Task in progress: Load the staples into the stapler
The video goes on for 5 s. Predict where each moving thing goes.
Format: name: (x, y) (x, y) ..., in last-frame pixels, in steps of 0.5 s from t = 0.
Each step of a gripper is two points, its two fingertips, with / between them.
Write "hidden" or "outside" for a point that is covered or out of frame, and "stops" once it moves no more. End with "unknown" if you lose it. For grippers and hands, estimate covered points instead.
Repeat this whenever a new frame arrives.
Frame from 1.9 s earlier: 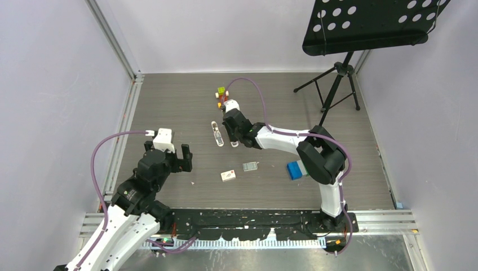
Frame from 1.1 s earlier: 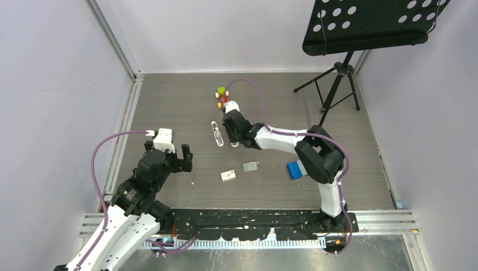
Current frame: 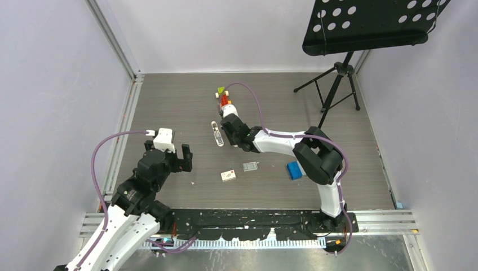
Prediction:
beige stapler: (229, 130) (229, 130) (229, 130) (229, 130) (229, 130) (230, 131) (231, 133) (230, 137) (228, 145) (227, 149) (227, 151)
robot's left gripper: (167, 150)/(191, 153) (167, 150)/(191, 153) (167, 150)/(191, 153) (167, 150)/(191, 153) (167, 150)/(191, 153) (167, 150)/(191, 153) (175, 149)/(198, 155) (194, 141)/(215, 145) (200, 135)/(218, 132) (203, 135)/(214, 131) (213, 134)/(215, 134)
robot's right gripper: (232, 135)/(233, 135) (231, 137)/(235, 134) (230, 134)/(235, 131) (230, 135)/(236, 133) (232, 139)/(237, 137) (236, 142)/(239, 141) (240, 148)/(243, 146) (241, 153)/(243, 151) (239, 158)/(241, 155) (235, 158)/(237, 155) (234, 158)/(236, 155)

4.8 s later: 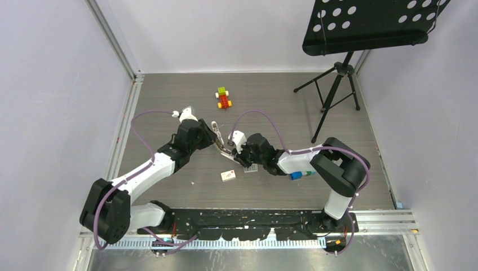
robot's left gripper: (209, 136)/(215, 134) (215, 134)/(217, 134) (232, 146)/(233, 145) (220, 145)/(225, 144) (182, 145)/(203, 143) (163, 148)/(187, 151) (154, 153)/(179, 155) stops
robot's right gripper: (234, 158)/(236, 155) (235, 157)/(236, 155) (234, 158)/(235, 155) (234, 159)/(236, 155) (237, 163)/(244, 152) (231, 152)/(238, 142) (236, 156)/(241, 149) (237, 159)/(240, 154) (238, 161)/(241, 156) (236, 161)/(240, 154) (232, 160)/(237, 152)

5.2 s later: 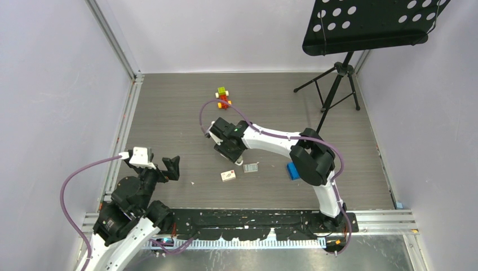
beige stapler: (232, 156) (251, 146) (276, 130) (273, 130) (269, 131) (266, 131) (264, 130) (266, 129) (270, 127) (275, 129) (280, 131)
robot's right gripper: (233, 160)/(237, 154) (255, 146)/(260, 142) (275, 132)/(282, 130) (258, 129)/(270, 125) (263, 132)/(274, 129) (272, 136)/(274, 136) (268, 138)/(270, 138) (269, 135)/(270, 136) (273, 134)/(276, 136) (275, 136)/(277, 137) (281, 138)/(284, 140)

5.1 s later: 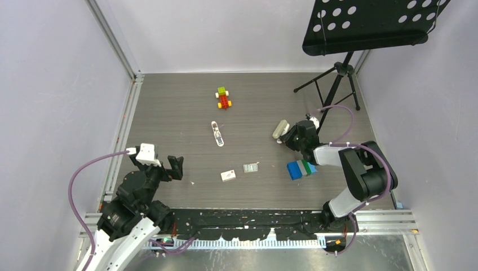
beige stapler: (281, 131) (270, 131) (268, 131) (265, 130) (263, 130) (264, 130) (266, 130) (268, 129) (268, 129) (268, 129) hidden
robot's left gripper: (158, 154)/(182, 156) (165, 154)/(189, 158) (192, 150)/(212, 154) (212, 147)/(231, 149) (243, 134)/(260, 134) (255, 131)/(265, 130) (259, 132)/(265, 132) (261, 128)/(271, 129) (250, 118)/(272, 121) (199, 122)/(222, 121) (164, 137)/(190, 136)
robot's right gripper: (282, 138)/(284, 140) (272, 139)/(272, 139) (264, 138)/(265, 139) (264, 137)/(266, 139) (264, 137)/(266, 138) (264, 137)/(266, 138) (268, 141)/(271, 143) (279, 149)/(288, 154) (288, 141)/(303, 148) (282, 148)/(299, 153) (244, 142)/(261, 139)

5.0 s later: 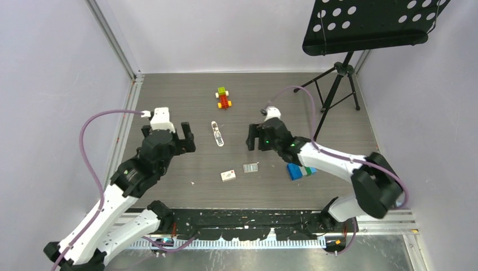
slim white stapler: (217, 133) (217, 133) hidden hidden hidden hidden hidden hidden (242, 147) hidden hidden
robot's left gripper: (166, 136)/(192, 134) (159, 150)/(184, 150) stops
robot's right gripper: (247, 142)/(264, 140) (217, 143)/(232, 138) (218, 140)/(223, 138) (228, 144)/(230, 143) (242, 152)/(244, 151) (245, 154)/(249, 152) (248, 156)/(257, 153) (244, 163)/(253, 160) (244, 167)/(251, 165) (243, 167)/(248, 166) (244, 164)/(247, 163)

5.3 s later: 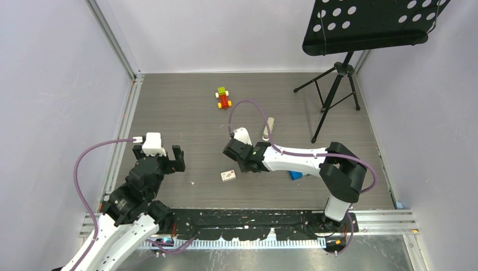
robot's left gripper: (157, 150)/(182, 151) (157, 150)/(182, 151) (158, 150)/(183, 151) (158, 150)/(183, 151) (158, 151)/(183, 151) (159, 151)/(184, 151) (159, 151)/(184, 151) (159, 151)/(184, 151) (159, 151)/(184, 152) (166, 151)/(190, 153) (195, 154)/(215, 155)
robot's right gripper: (246, 164)/(248, 163) (248, 163)/(251, 162) (250, 165)/(253, 164) (250, 164)/(250, 164) (254, 163)/(254, 163) (253, 164)/(255, 164) (250, 162)/(254, 161) (251, 165)/(255, 164) (252, 165)/(254, 165) (248, 160)/(251, 159) (245, 151)/(247, 150)

